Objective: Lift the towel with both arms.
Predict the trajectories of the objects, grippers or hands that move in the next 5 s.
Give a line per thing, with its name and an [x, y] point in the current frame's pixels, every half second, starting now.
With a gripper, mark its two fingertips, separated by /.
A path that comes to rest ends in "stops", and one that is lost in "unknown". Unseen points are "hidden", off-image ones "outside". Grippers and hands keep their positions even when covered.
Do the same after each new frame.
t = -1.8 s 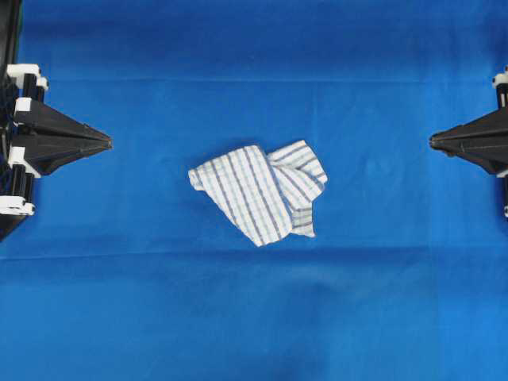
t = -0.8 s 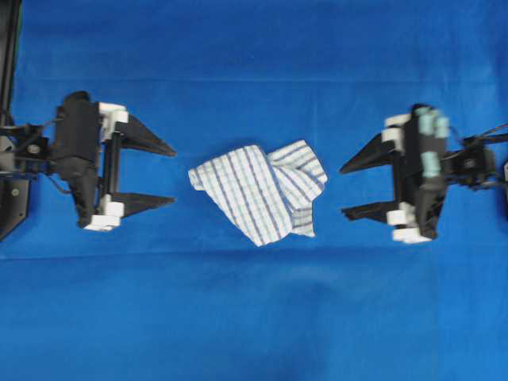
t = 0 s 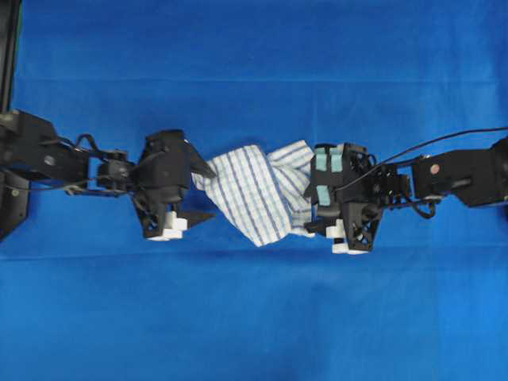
white and blue striped towel: [260, 191] [261, 191] [260, 192] [255, 173] [246, 129] [240, 106] [241, 168] [242, 209] stops
left gripper: [215, 175]/[214, 215] [214, 177]/[213, 200] [210, 173]/[210, 186] [196, 145]/[196, 161] [175, 95]/[176, 119] [166, 67]/[167, 97] [176, 62]/[179, 111] [196, 106]/[199, 161] [213, 172]/[213, 221] [213, 201]/[213, 244] [212, 225]/[211, 263]
right gripper: [305, 194]/[305, 226] [303, 199]/[302, 216] [300, 195]/[298, 202] [301, 161]/[300, 170] [306, 115]/[304, 127] [305, 95]/[302, 107] [305, 79]/[302, 113] [309, 98]/[306, 144] [300, 156]/[298, 193] [291, 179]/[289, 212] [283, 196]/[282, 227]

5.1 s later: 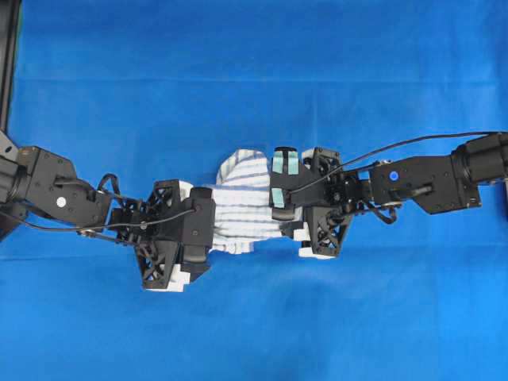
white and blue striped towel: [242, 209] [242, 208] [240, 190] [237, 163] [237, 116] [233, 71] [235, 84] [226, 128] [221, 148] stops
left gripper: [212, 230]/[210, 267] [210, 235]/[209, 252] [203, 204]/[204, 216] [193, 151]/[197, 168] [180, 86]/[190, 111] [170, 32]/[179, 60] [179, 10]/[187, 63] [183, 59]/[187, 116] [188, 117]/[191, 168] [196, 160]/[200, 202] [206, 177]/[210, 214]
right gripper: [282, 199]/[280, 229] [280, 208]/[279, 222] [284, 183]/[282, 192] [291, 137]/[289, 148] [300, 75]/[297, 86] [306, 32]/[300, 44] [307, 16]/[300, 47] [315, 33]/[305, 75] [307, 81]/[297, 122] [286, 131]/[280, 164] [272, 149]/[265, 177]

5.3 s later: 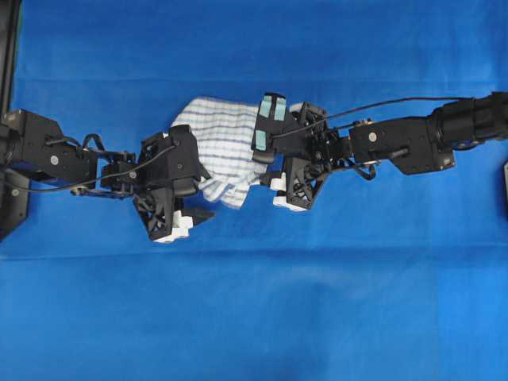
white and blue striped towel: [221, 148] [226, 150] [229, 151] [232, 131] [237, 83] [239, 53] [245, 82] [260, 152] [256, 161] stops
left gripper: [210, 177]/[214, 214] [212, 183]/[213, 192] [205, 169]/[208, 179] [194, 130]/[199, 142] [179, 59]/[189, 77] [175, 19]/[189, 40] [173, 13]/[183, 50] [170, 21]/[176, 89] [188, 96]/[192, 153] [202, 155]/[204, 201] [215, 190]/[216, 231]
right gripper: [267, 151]/[260, 179] [263, 160]/[260, 168] [269, 138]/[267, 146] [290, 97]/[286, 108] [323, 34]/[316, 45] [336, 0]/[330, 5] [337, 0]/[330, 19] [338, 8]/[329, 57] [332, 54]/[323, 103] [318, 121]/[311, 158] [305, 154]/[299, 185]

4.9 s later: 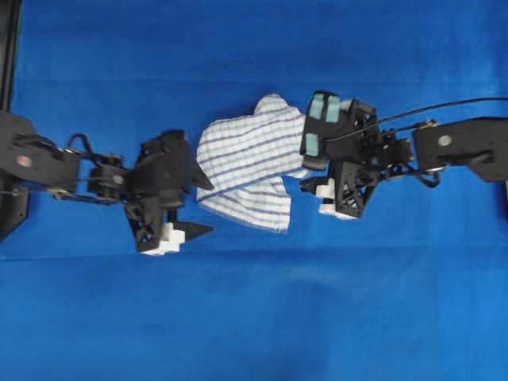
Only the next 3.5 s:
white and blue striped towel: [256, 161] [256, 161] [255, 159] [252, 155] [254, 151] [262, 108] [255, 77] [254, 78]
left gripper: [214, 188]/[214, 229] [224, 192]/[225, 230] [223, 190]/[224, 218] [215, 186]/[216, 200] [204, 173]/[205, 180] [178, 111]/[180, 120] [160, 64]/[163, 74] [158, 52]/[160, 64]
right gripper: [306, 153]/[300, 185] [303, 154]/[297, 183] [303, 147]/[298, 170] [304, 139]/[301, 153] [312, 109]/[310, 119] [337, 43]/[334, 54] [350, 7]/[347, 17] [353, 9]/[350, 18]

